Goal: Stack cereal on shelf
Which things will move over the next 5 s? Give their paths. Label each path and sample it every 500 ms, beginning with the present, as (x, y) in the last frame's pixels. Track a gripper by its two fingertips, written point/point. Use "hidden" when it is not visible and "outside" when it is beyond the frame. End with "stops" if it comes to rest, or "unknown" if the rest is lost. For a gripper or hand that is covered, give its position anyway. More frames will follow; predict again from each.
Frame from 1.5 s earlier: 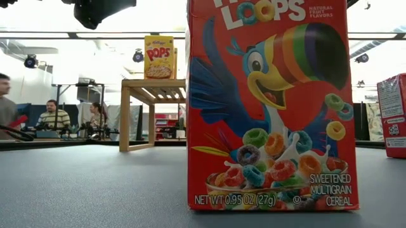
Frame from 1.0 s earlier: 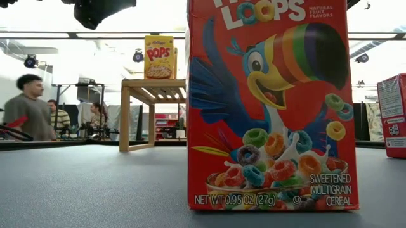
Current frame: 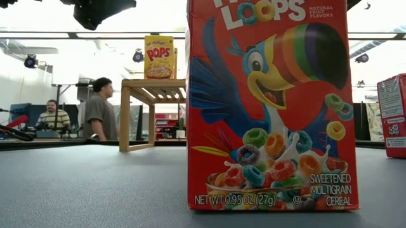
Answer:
robot's left gripper: (134, 2)/outside (134, 4)/outside (133, 5)/outside (133, 6)/outside (127, 20)/outside (82, 30)/outside (52, 4)/outside outside outside outside outside
robot's right gripper: (215, 46)/(215, 50) (216, 48)/(215, 53) (221, 51)/(220, 57) (244, 43)/(240, 52) (256, 30)/(249, 41) (263, 15)/(254, 29) outside/(261, 18) outside/(268, 11) stops

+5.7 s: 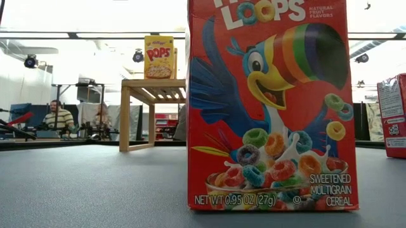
red Froot Loops cereal box: hidden hidden hidden hidden hidden (6, 22) (73, 11) (118, 9) (120, 7) (127, 1) (127, 2)
robot's right gripper: outside/(266, 8) outside/(266, 7) outside/(266, 7) outside/(265, 7) outside/(265, 5) outside outside/(197, 1) outside/(162, 2) outside/(149, 8) outside/(150, 17) outside/(148, 15)

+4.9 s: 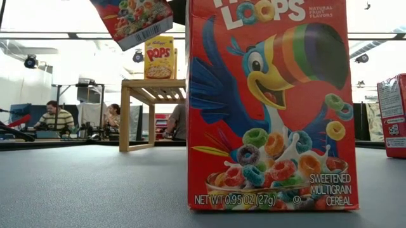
red Froot Loops cereal box: (127, 2) (128, 5) (142, 10) (193, 2) hidden hidden hidden hidden hidden hidden hidden
robot's left gripper: outside outside outside outside outside outside (152, 25)/(144, 9) (154, 17)/(147, 2) (158, 27)/(153, 13) (158, 29)/(153, 15) (159, 32)/(154, 18)
robot's right gripper: outside/(149, 16) outside/(148, 15) (148, 13)/(153, 27) outside/(196, 12) outside (265, 10)/(263, 19) (259, 46)/(258, 52) (258, 68)/(257, 72) (253, 80)/(252, 84) (255, 83)/(253, 87) (255, 83)/(253, 87)

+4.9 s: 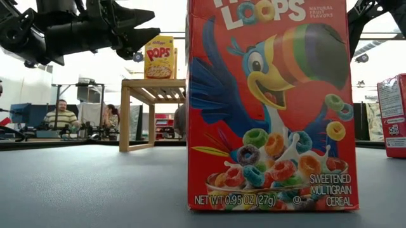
robot's left gripper: (159, 29)/(154, 16) (161, 37)/(157, 25) (161, 37)/(157, 25) (161, 37)/(157, 25) (161, 39)/(157, 27) (161, 39)/(157, 27) (161, 39)/(157, 26) (168, 30)/(163, 14) outside outside outside
robot's right gripper: (255, 83)/(253, 87) (253, 82)/(251, 86) (253, 82)/(251, 86) (253, 82)/(250, 87) (255, 79)/(252, 84) (261, 79)/(259, 85) (270, 69)/(268, 76) (278, 49)/(272, 58) (293, 25)/(279, 40) (291, 21)/(276, 35) (285, 28)/(271, 42)

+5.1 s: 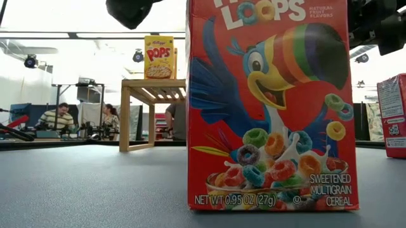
red Froot Loops cereal box: (271, 94) (271, 94) (271, 94) (271, 94) (271, 94) (272, 93) (256, 83) (241, 46) (240, 19) (243, 17) (247, 16)
robot's left gripper: outside outside (189, 2)/outside (211, 6)/outside (224, 24)/outside (235, 49)/outside (238, 34)/outside outside outside outside outside
robot's right gripper: (285, 27)/(271, 41) (284, 24)/(270, 38) (282, 26)/(269, 40) (282, 26)/(269, 40) (282, 26)/(269, 40) (281, 30)/(269, 44) (281, 31)/(269, 45) (280, 27)/(268, 41) (280, 26)/(268, 41) (283, 20)/(266, 42) (274, 15)/(257, 40)

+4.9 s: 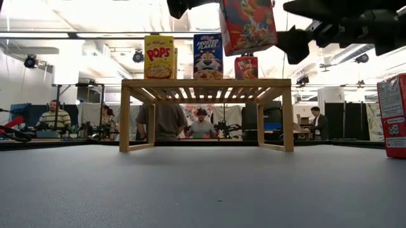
red Froot Loops cereal box: (247, 16) (246, 18) (244, 20) (242, 23) (241, 25) (240, 25) (242, 23) (260, 16) (267, 25) (264, 37) (258, 50)
robot's left gripper: outside outside outside (229, 3)/outside (228, 6)/outside (228, 6)/outside (222, 9)/outside outside outside outside outside
robot's right gripper: (278, 10)/(260, 36) (256, 17)/(242, 41) (237, 35)/(227, 55) (243, 28)/(231, 48) (243, 29)/(233, 45) (242, 30)/(235, 42) (243, 29)/(235, 40) (259, 20)/(254, 29) (268, 25)/(265, 31) (266, 46)/(263, 51) (255, 55)/(251, 60)

